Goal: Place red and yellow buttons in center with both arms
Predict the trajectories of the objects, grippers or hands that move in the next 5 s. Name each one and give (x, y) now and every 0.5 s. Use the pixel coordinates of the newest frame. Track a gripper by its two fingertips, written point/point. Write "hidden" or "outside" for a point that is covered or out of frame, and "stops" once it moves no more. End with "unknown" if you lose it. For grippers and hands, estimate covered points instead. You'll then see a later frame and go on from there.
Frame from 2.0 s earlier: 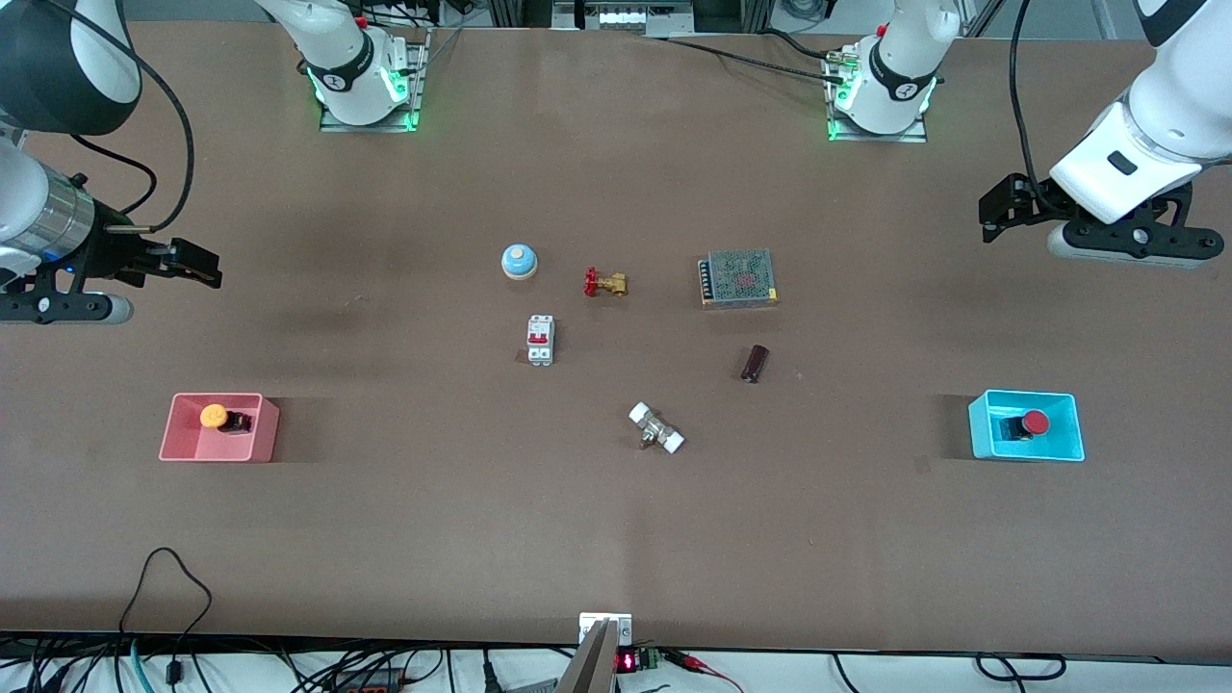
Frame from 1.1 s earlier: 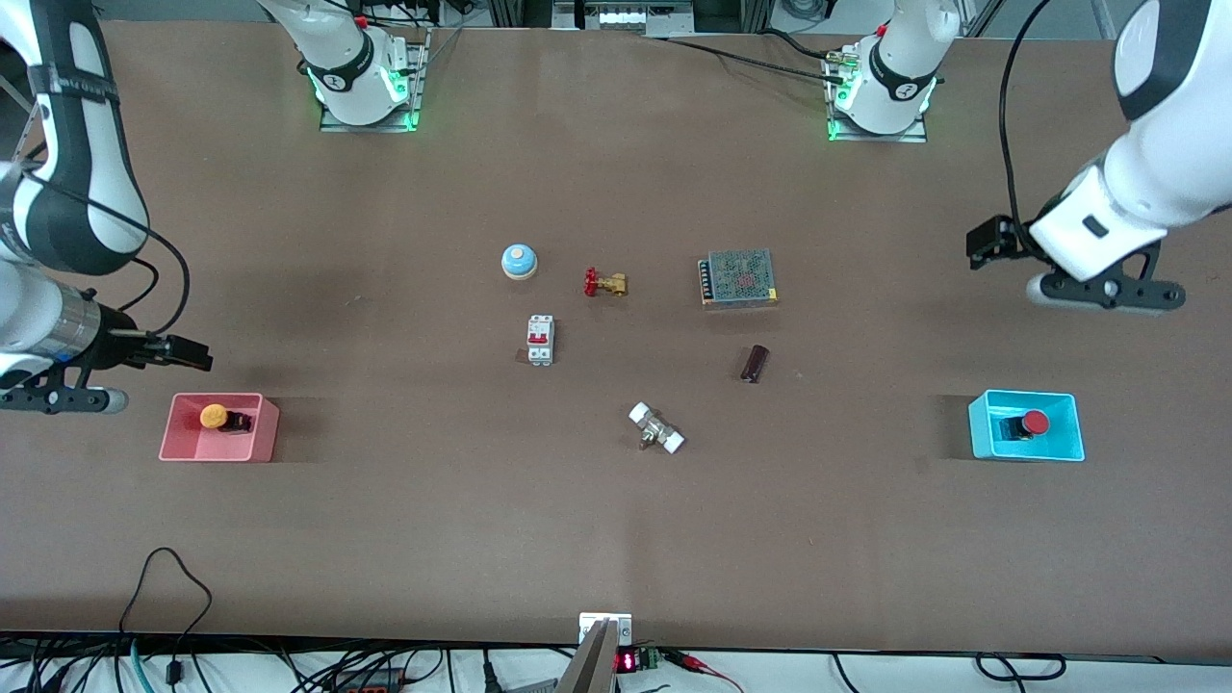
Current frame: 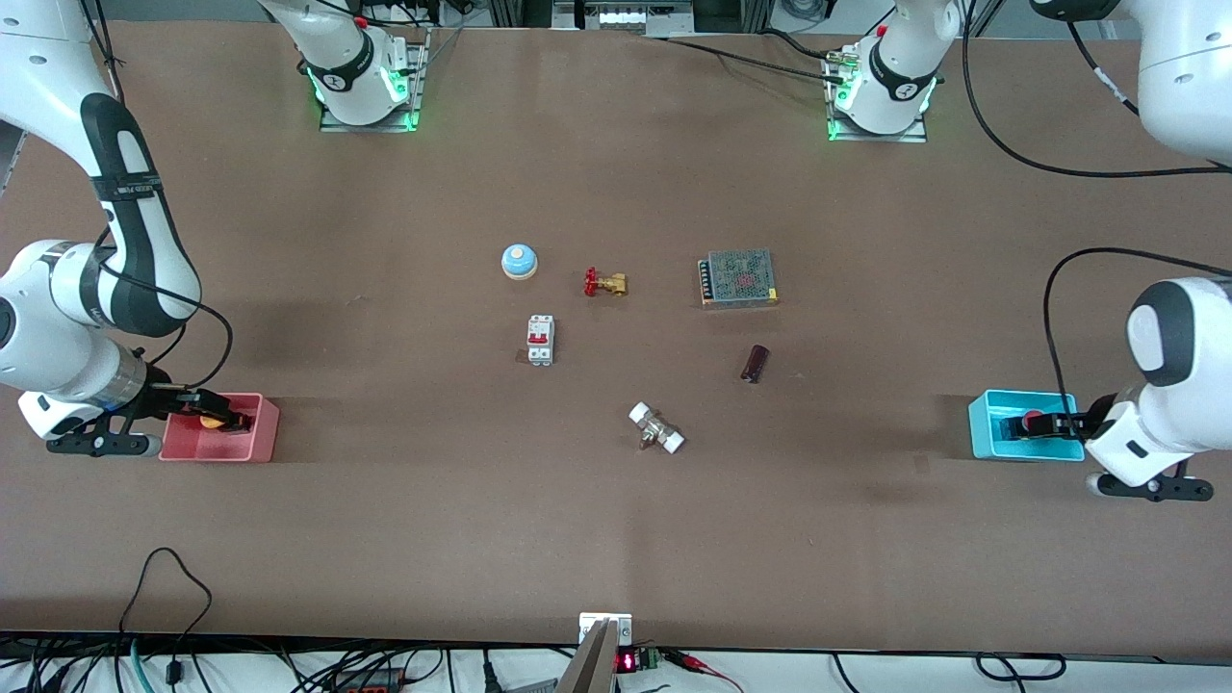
yellow push button: (223, 418) (223, 418) (223, 418) (223, 418) (221, 418) (227, 407) (251, 379) (275, 350) (370, 358) (407, 358) (418, 360)
red push button: (1028, 423) (1028, 423) (1028, 423) (1028, 423) (1028, 423) (1036, 422) (1056, 419) (1076, 416) (1028, 398) hidden hidden
robot's left gripper: (1035, 432)/(1098, 434) (1009, 436)/(1067, 440) (1000, 430)/(1054, 434) (998, 426)/(1046, 430) (997, 429)/(1040, 432) (999, 430)/(1035, 432) (1011, 434)/(1032, 436) (1052, 423)/(1074, 424) (1010, 404)/(1034, 407) (867, 372)/(887, 371) (807, 358)/(826, 356)
robot's right gripper: (169, 415)/(224, 417) (189, 415)/(242, 415) (192, 418)/(245, 417) (196, 420)/(248, 419) (208, 421)/(241, 420) (211, 421)/(234, 420) (175, 387)/(202, 385) (265, 355)/(292, 355) (362, 366)/(384, 365) (400, 365)/(423, 363) (407, 367)/(429, 365)

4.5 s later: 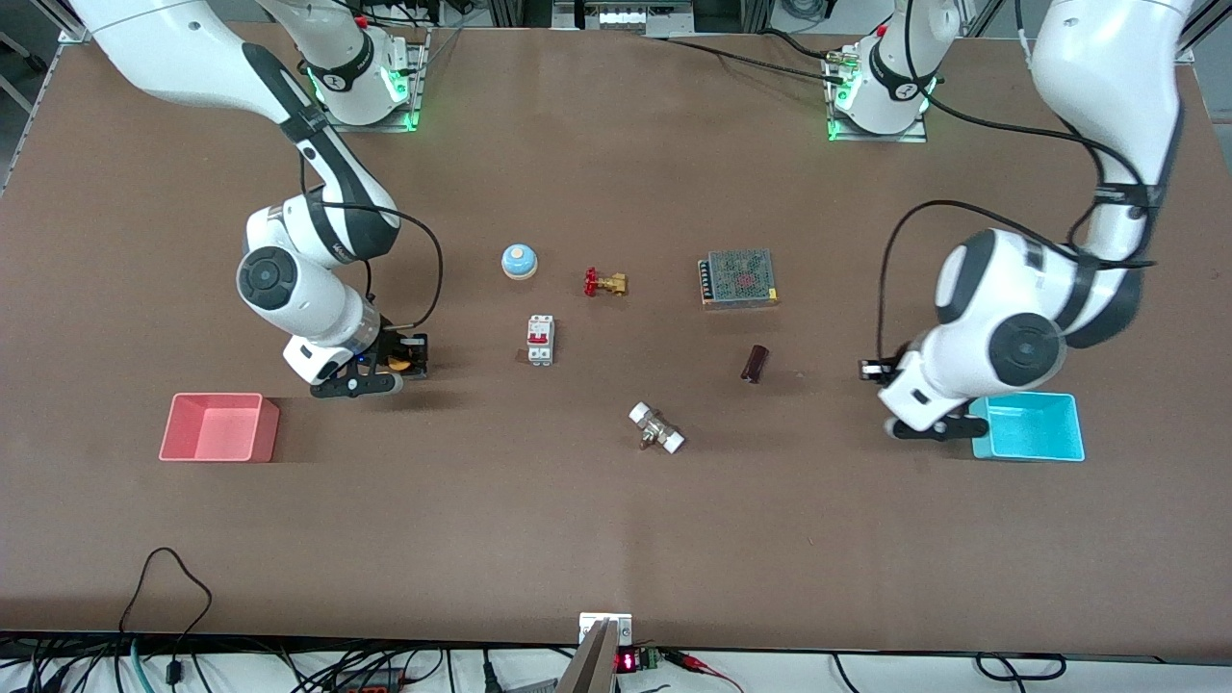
robot's left gripper: (871, 373)/(893, 373) (808, 359)/(827, 357) (801, 345)/(819, 343) (793, 346)/(834, 342) (817, 359)/(870, 351) (898, 350)/(964, 350) (985, 318)/(1060, 326) (1005, 290)/(1085, 302) (1016, 251)/(1095, 260) stops
robot's right gripper: (399, 365)/(421, 363) (407, 367)/(429, 365) (394, 370)/(437, 364) (384, 382)/(434, 376) (388, 375)/(437, 370) (389, 373)/(438, 368) (394, 374)/(441, 368) (395, 376)/(443, 370) stops

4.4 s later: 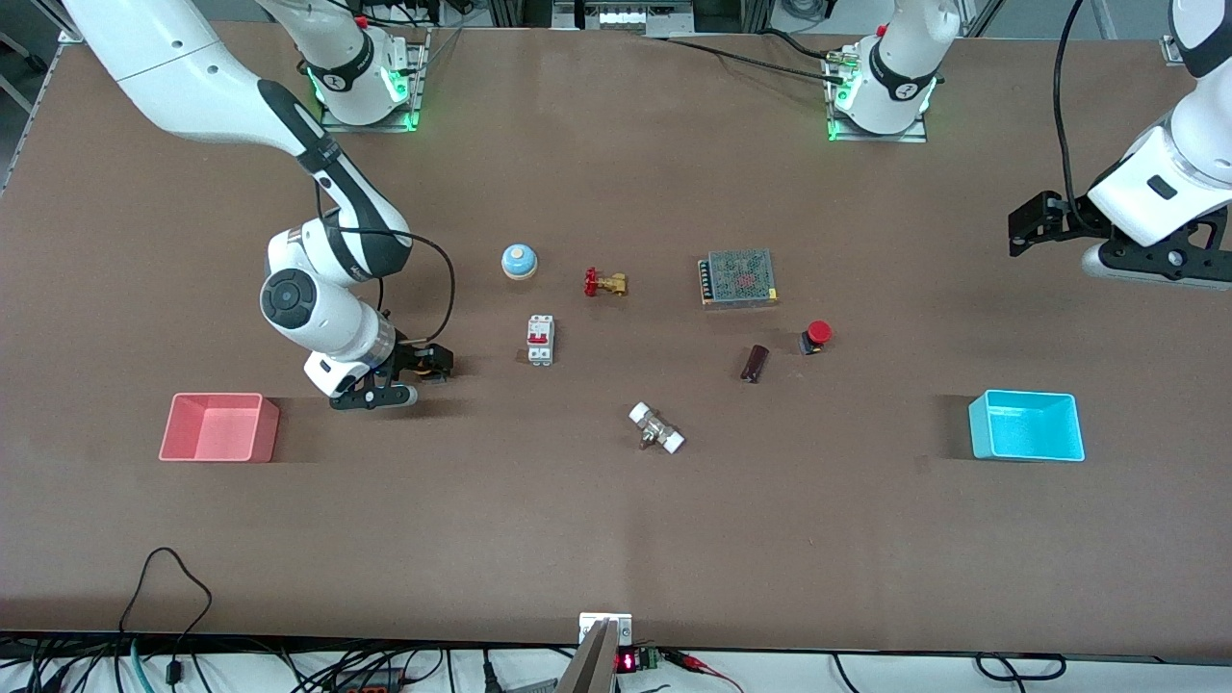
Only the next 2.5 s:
robot's right gripper: (398, 376)/(446, 371) (405, 376)/(453, 371) (360, 367)/(415, 362) (199, 307)/(267, 316) (101, 275)/(167, 295) (129, 265)/(198, 282)

